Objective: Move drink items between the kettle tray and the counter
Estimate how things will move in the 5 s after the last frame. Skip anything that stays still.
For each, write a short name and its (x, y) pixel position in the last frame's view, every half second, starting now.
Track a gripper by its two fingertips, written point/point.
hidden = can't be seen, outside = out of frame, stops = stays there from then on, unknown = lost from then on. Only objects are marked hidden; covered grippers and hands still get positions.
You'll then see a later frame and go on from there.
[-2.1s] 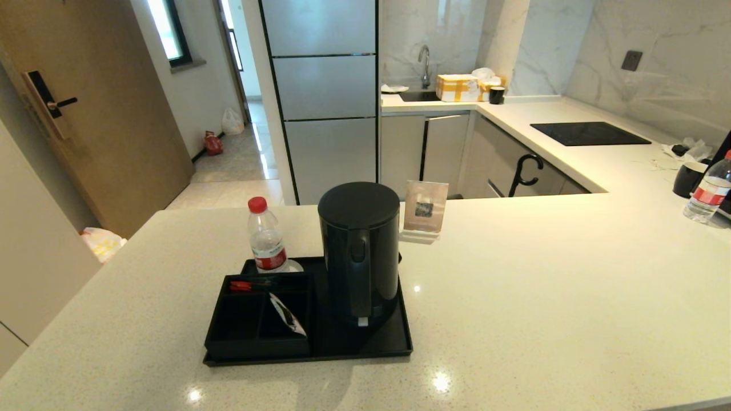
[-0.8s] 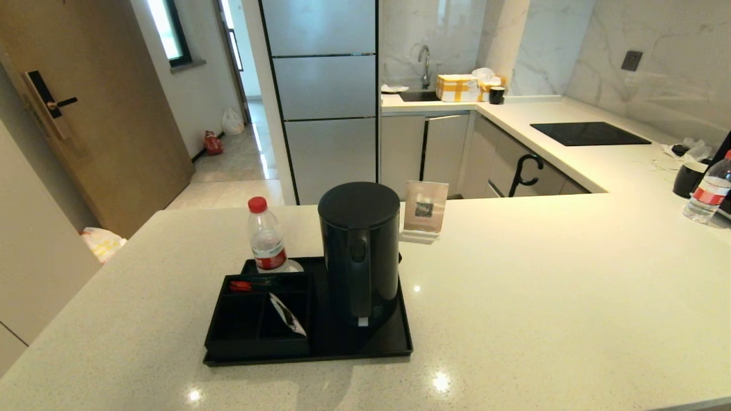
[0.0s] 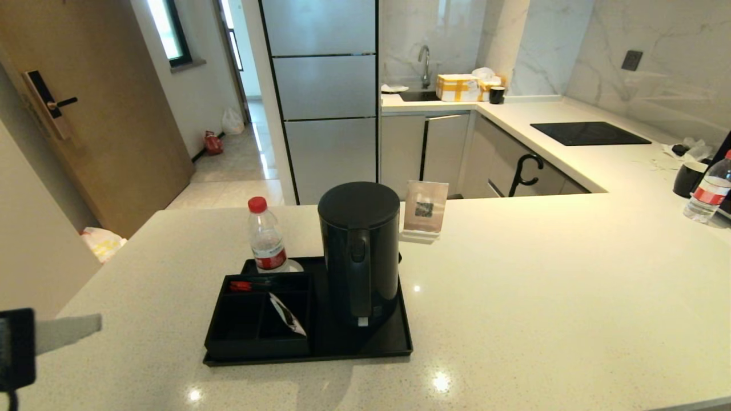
robot's left gripper: (96, 318)/(99, 317) (183, 338)/(185, 338) (211, 327)/(213, 327) (224, 333)/(226, 332) (230, 325)/(241, 322) (244, 303)/(282, 290) (259, 299)/(307, 283) (257, 301)/(309, 283) (253, 304)/(307, 286) (250, 302)/(306, 285) (247, 306)/(303, 289)

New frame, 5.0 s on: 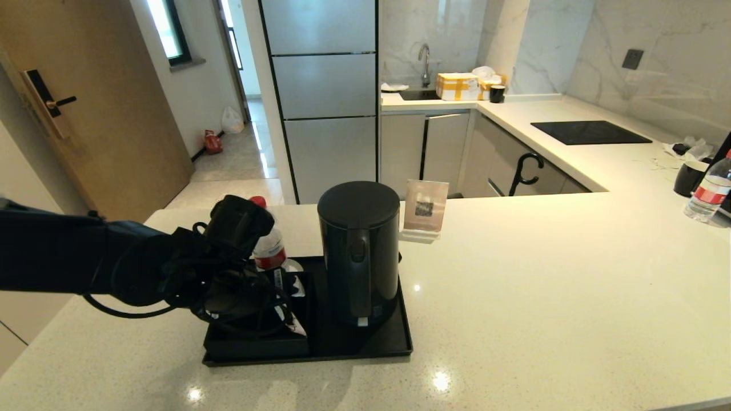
pink and black tea packet: (288, 314) (288, 314) (288, 314) (288, 314) (288, 314) (288, 315) (288, 314) (280, 311) (235, 288) (120, 276) (58, 315)
robot's left gripper: (247, 306)/(303, 289) (246, 306)/(302, 291) (238, 303)/(297, 291) (238, 307)/(298, 297) (239, 306)/(299, 295) (239, 305)/(299, 294) (263, 304)/(296, 299) (279, 301)/(281, 301) (253, 275)/(256, 275) (134, 245)/(137, 244) (30, 309)/(34, 308)

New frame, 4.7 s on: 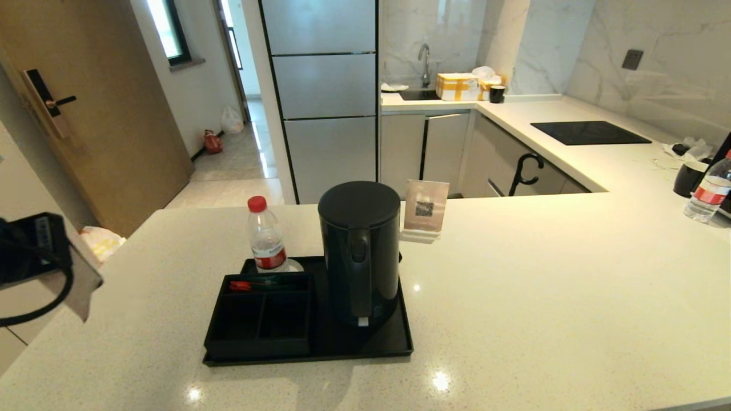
pink and black tea packet: (72, 279) (52, 333) (101, 329) (136, 354) stops
robot's left gripper: (69, 258)/(73, 257) (42, 314)/(45, 313) (97, 314)/(100, 313) (105, 323)/(143, 310) (91, 312)/(148, 292) (40, 286)/(104, 265) outside outside outside outside outside

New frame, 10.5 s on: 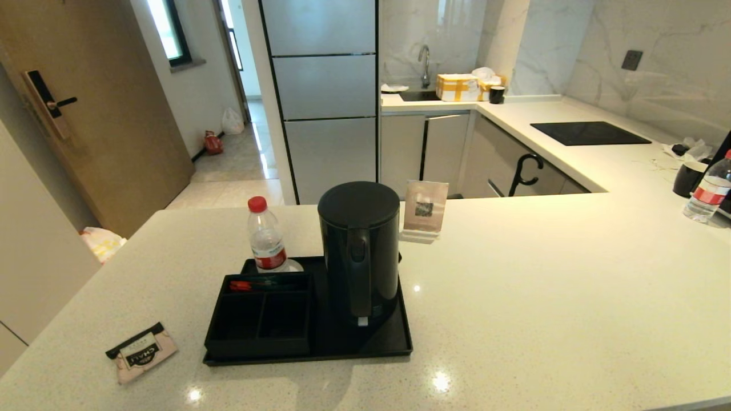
robot's right gripper: outside outside outside outside outside (561, 276)/(562, 276) (483, 285)/(484, 284) (439, 289)/(441, 275) (410, 308)/(416, 278) (379, 326)/(390, 281) (354, 327)/(367, 272)

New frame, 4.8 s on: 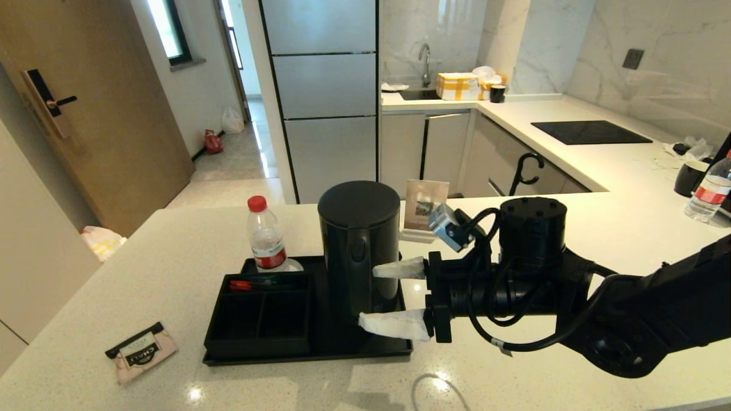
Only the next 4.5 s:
black electric kettle: (360, 253) (360, 253) (360, 253) (360, 253) (360, 253) (360, 254) (360, 258) (359, 263) (362, 260) (380, 252)
robot's right gripper: (360, 325)/(373, 271) (346, 328)/(360, 270) (334, 340)/(349, 280) (325, 345)/(341, 285) (316, 341)/(333, 282) (315, 342)/(333, 284) (318, 329)/(329, 292) (322, 311)/(326, 299) (324, 295)/(330, 283) (334, 261)/(340, 251)

